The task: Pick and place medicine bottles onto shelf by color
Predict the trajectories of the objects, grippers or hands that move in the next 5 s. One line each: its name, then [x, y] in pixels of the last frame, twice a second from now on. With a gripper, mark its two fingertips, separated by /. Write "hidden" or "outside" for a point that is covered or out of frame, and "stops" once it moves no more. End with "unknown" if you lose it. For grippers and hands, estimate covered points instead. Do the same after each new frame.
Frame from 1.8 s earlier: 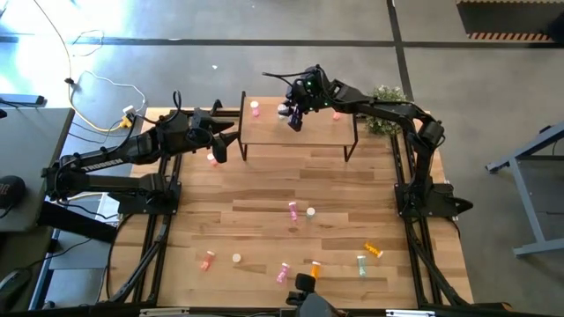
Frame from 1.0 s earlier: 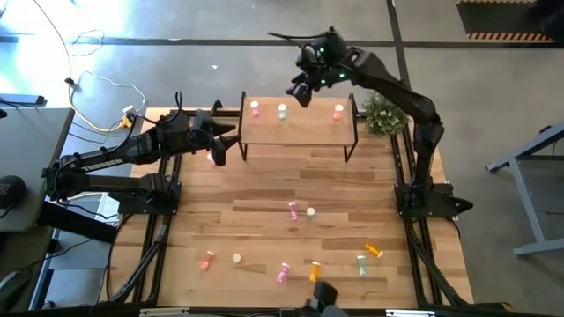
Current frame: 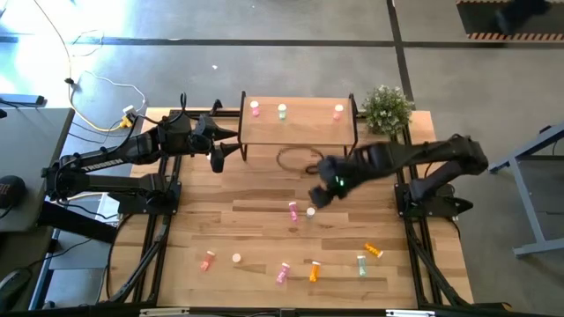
orange medicine bottle with white cap: [315, 271] [315, 271] hidden hidden hidden hidden hidden [328, 107] [344, 109] [343, 114] [323, 120]
robot's right gripper: [313, 204]/[324, 199] [312, 254]/[325, 251] [307, 271]/[321, 269] [308, 270]/[321, 269] [315, 268]/[320, 268] [297, 253]/[302, 253] [282, 189]/[287, 188] [304, 129]/[309, 127] [358, 101]/[363, 100] [333, 122]/[336, 120] [312, 123]/[316, 120]

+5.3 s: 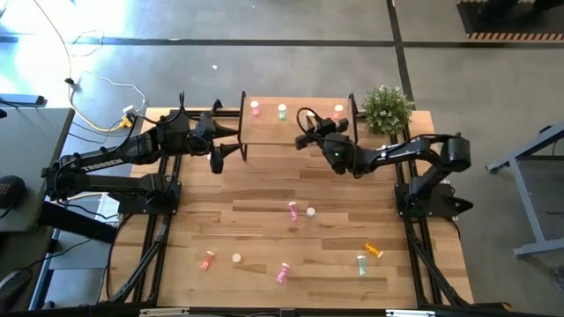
orange medicine bottle with white cap: [312, 123] [312, 120] [312, 117] [312, 114] stops
robot's left gripper: [239, 133]/[243, 145] [239, 133]/[243, 145] [239, 133]/[243, 145] [239, 133]/[243, 144] [239, 133]/[243, 144] [239, 133]/[243, 144] [239, 133]/[243, 145] [243, 124]/[248, 134] [240, 117]/[246, 127] stops
robot's right gripper: [308, 116]/[312, 114] [308, 114]/[312, 113] [308, 114]/[312, 112] [309, 114]/[314, 112] [307, 114]/[317, 111] [311, 107]/[321, 104] [318, 97]/[326, 92] [326, 104]/[332, 96] [314, 129]/[315, 121] [311, 128]/[314, 119] [310, 126]/[313, 117]

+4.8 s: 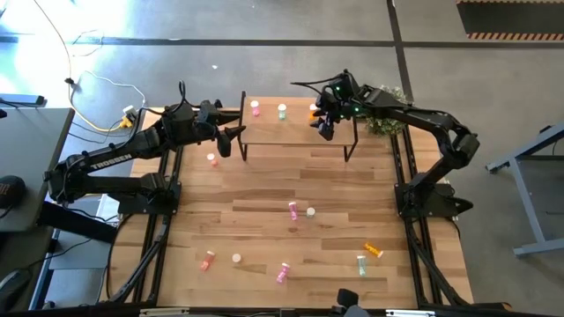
robot's left gripper: [240, 117]/[246, 127] [240, 117]/[246, 127] [240, 117]/[246, 127] [239, 142]/[242, 152] [234, 163]/[235, 173] [211, 194]/[215, 202] [201, 218]/[207, 225] [194, 240]/[202, 247] [200, 258]/[209, 264] [199, 259]/[208, 266] [199, 261]/[204, 264]
robot's right gripper: [310, 125]/[313, 116] [310, 126]/[313, 117] [310, 133]/[314, 126] [300, 167]/[305, 161] [293, 206]/[302, 204] [307, 219]/[317, 216] [315, 212]/[323, 207] [320, 204]/[327, 198] [321, 201]/[328, 194] stops

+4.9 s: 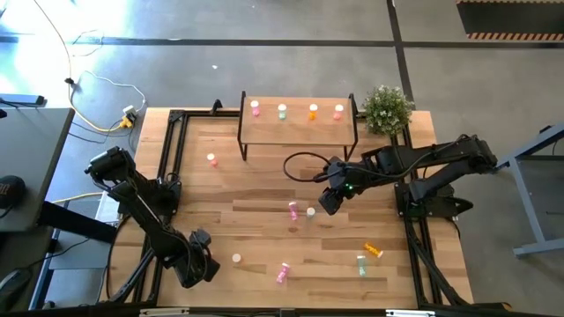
red medicine bottle with white cap: hidden [211, 262] [237, 235] [259, 200] [276, 170] [278, 155] [279, 148] [284, 142] [292, 133] [301, 124] [330, 102]
robot's left gripper: [199, 260]/[205, 265] [206, 265]/[209, 268] [237, 239]/[240, 243] [264, 193]/[266, 198] [280, 173]/[281, 179] [283, 156]/[283, 162] [283, 152]/[284, 158] [283, 152]/[284, 158] [283, 150]/[284, 158] [275, 137]/[279, 151] [263, 118]/[268, 134]
robot's right gripper: [321, 201]/[328, 193] [313, 205]/[317, 197] [296, 207]/[295, 196] [285, 184]/[284, 169] [282, 175]/[283, 159] [280, 160]/[281, 145] [273, 155]/[275, 140] [274, 150]/[275, 144] [274, 149]/[275, 143] [286, 134]/[288, 128] [331, 94]/[336, 89]

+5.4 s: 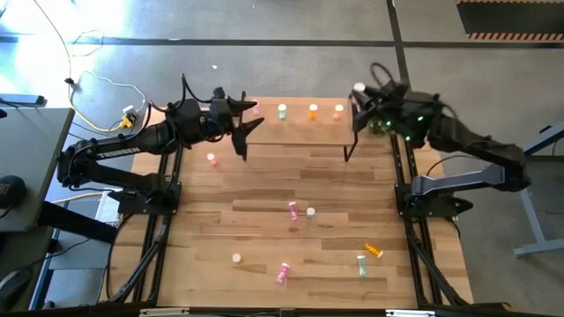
red medicine bottle with white cap: [358, 92] [344, 114] [341, 127] stops
robot's left gripper: [258, 104]/[264, 119] [256, 102]/[263, 116] [256, 104]/[263, 118] [256, 105]/[263, 119] [249, 96]/[258, 109] [249, 96]/[258, 109] [249, 96]/[258, 109] [248, 95]/[258, 108] [248, 95]/[258, 108] [248, 95]/[258, 108] [250, 105]/[258, 118]
robot's right gripper: [352, 91]/[357, 87] [339, 111]/[343, 109] [337, 126]/[341, 123] [334, 121]/[339, 119] [335, 122]/[340, 120] [335, 120]/[339, 119] [334, 120]/[339, 118] [333, 121]/[341, 118] [335, 119]/[343, 116] [335, 118]/[343, 115] [336, 109]/[344, 107]

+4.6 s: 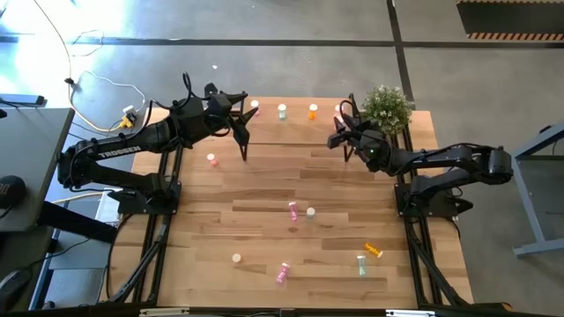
orange medicine bottle with white cap: [236, 259] [236, 259] [236, 259] [236, 259] [236, 259] hidden hidden hidden hidden hidden [290, 180]
robot's left gripper: [248, 95]/[258, 108] [249, 113]/[256, 127] [236, 147]/[242, 159] [228, 171]/[235, 180] [231, 218]/[234, 232] [235, 243]/[238, 258] [237, 249]/[240, 263] [237, 249]/[240, 263] [238, 253]/[240, 260] [256, 245]/[258, 251] [291, 190]/[292, 197]
robot's right gripper: [335, 117]/[343, 114] [333, 110]/[341, 107] [325, 128]/[332, 123] [339, 122]/[346, 116] [347, 126]/[355, 119] [347, 129]/[354, 121] [348, 129]/[354, 122] [348, 129]/[355, 122] [348, 130]/[355, 122] [347, 133]/[353, 125] [346, 136]/[352, 128]

